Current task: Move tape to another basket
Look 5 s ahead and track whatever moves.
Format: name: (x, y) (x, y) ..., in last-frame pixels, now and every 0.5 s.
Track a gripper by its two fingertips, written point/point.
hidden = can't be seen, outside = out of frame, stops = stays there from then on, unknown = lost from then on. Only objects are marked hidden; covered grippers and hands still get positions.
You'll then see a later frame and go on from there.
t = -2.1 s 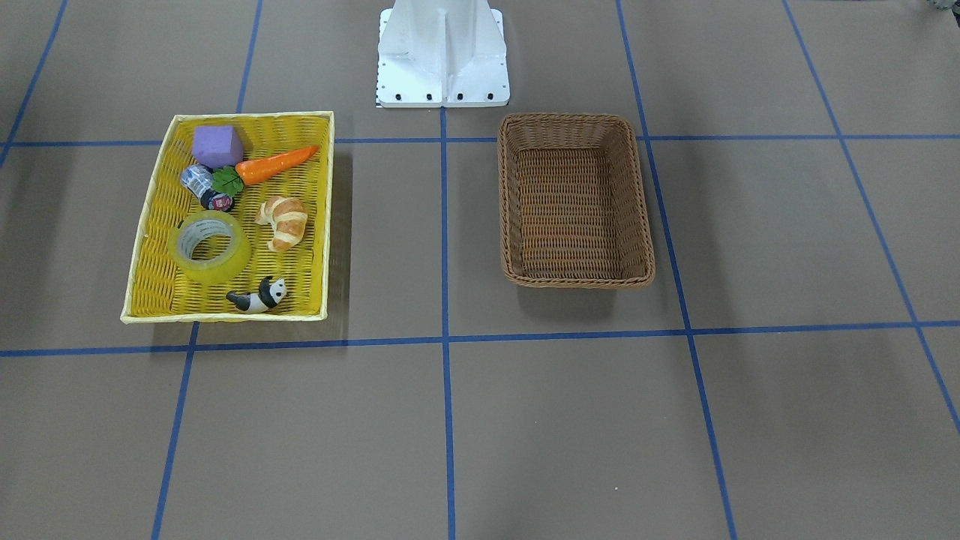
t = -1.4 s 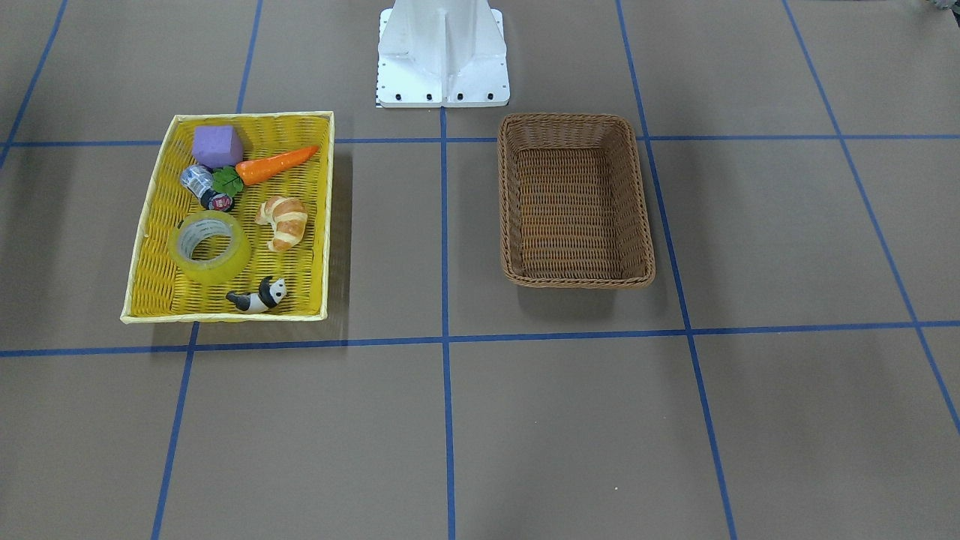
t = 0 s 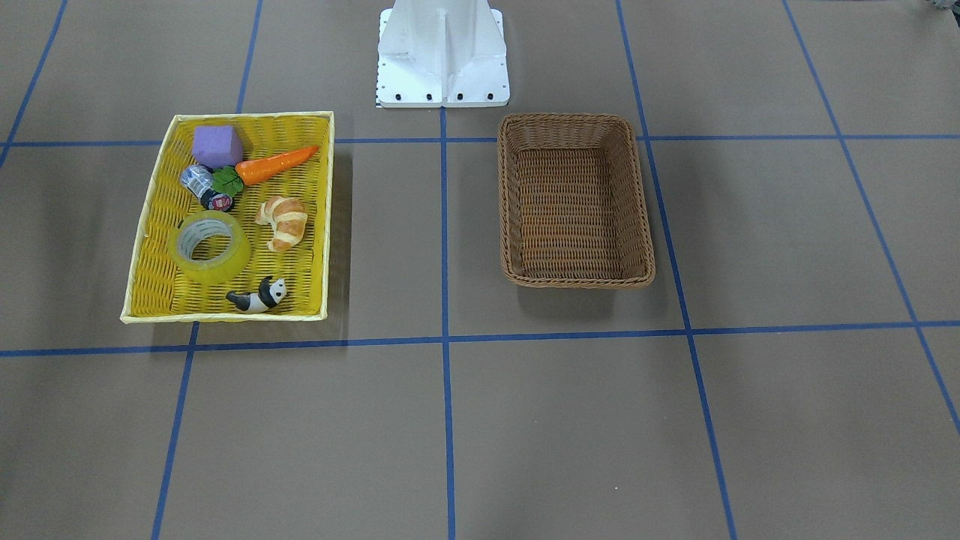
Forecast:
yellow tape roll: (211, 247) (211, 247) (211, 247) (211, 247) (211, 247) (192, 256) (173, 264) (202, 268) (297, 268) (388, 257) (476, 230)
robot's left gripper: outside outside outside outside outside outside outside outside outside/(914, 232) (765, 253)/(721, 208) (611, 216)/(571, 164)
robot's right gripper: outside (129, 267)/(63, 294) (196, 247)/(141, 271) (199, 250)/(152, 276) (201, 257)/(166, 279) (202, 260)/(189, 269) (155, 270)/(141, 278) (173, 286)/(157, 293) (305, 277)/(290, 282) (402, 247)/(387, 253) (465, 238)/(451, 245)

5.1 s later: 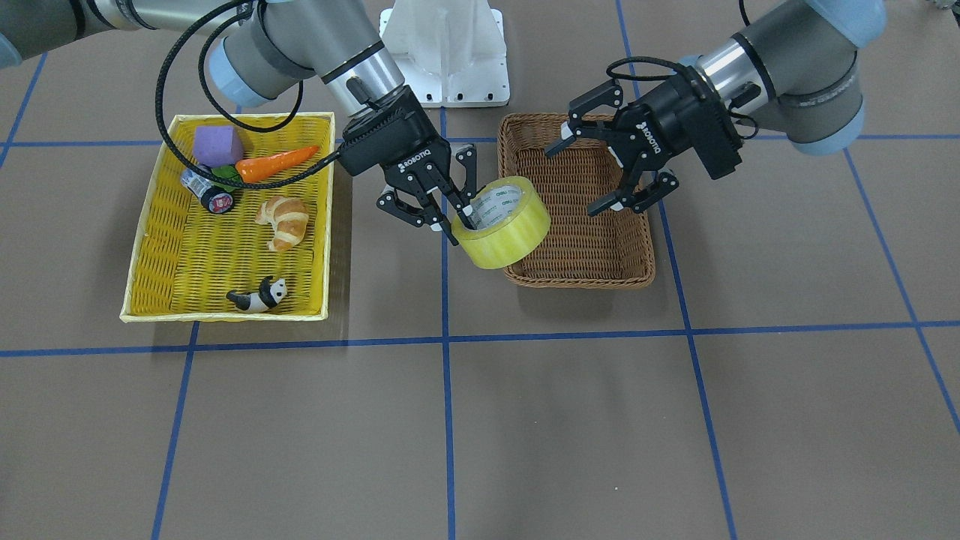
yellow tape roll: (501, 222) (513, 210) (519, 203) (521, 200) (531, 201) (547, 205) (558, 210) (557, 216) (561, 224) (570, 230) (578, 238)
robot's left gripper: (589, 210)/(550, 156) (569, 207)/(531, 153) (563, 208)/(527, 158) (546, 200)/(523, 170) (553, 207)/(530, 179) (563, 201)/(546, 182) (584, 216)/(575, 203) (577, 217)/(567, 206) (579, 222)/(568, 209) (602, 229)/(583, 206) (675, 262)/(654, 232)
robot's right gripper: (474, 233)/(461, 240) (488, 221)/(474, 229) (498, 211)/(484, 219) (506, 172)/(461, 203) (461, 150)/(406, 190) (294, 251)/(224, 276) (40, 286)/outside outside outside outside outside

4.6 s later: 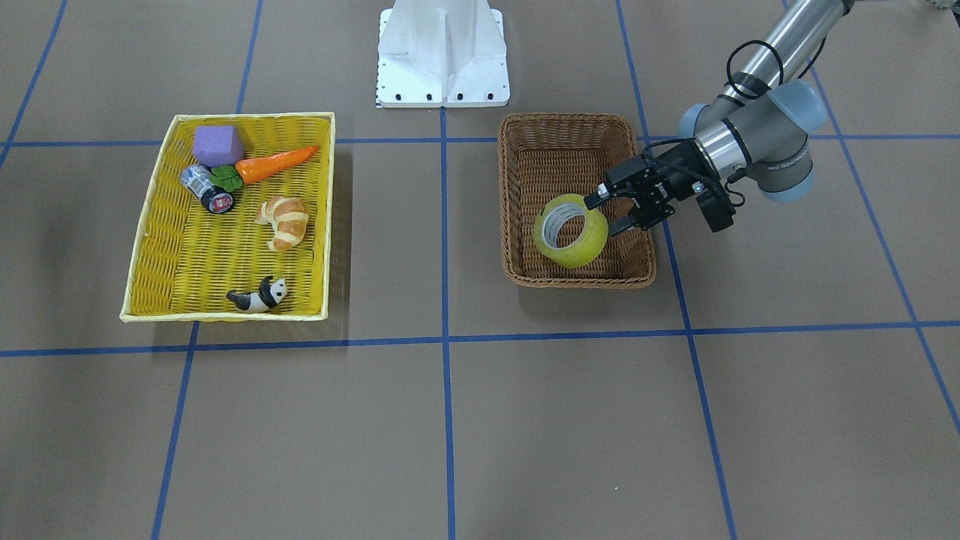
robot's left gripper: (608, 231)/(587, 206) (692, 269)/(670, 238) (882, 314)/(836, 289) outside outside outside outside outside outside outside outside

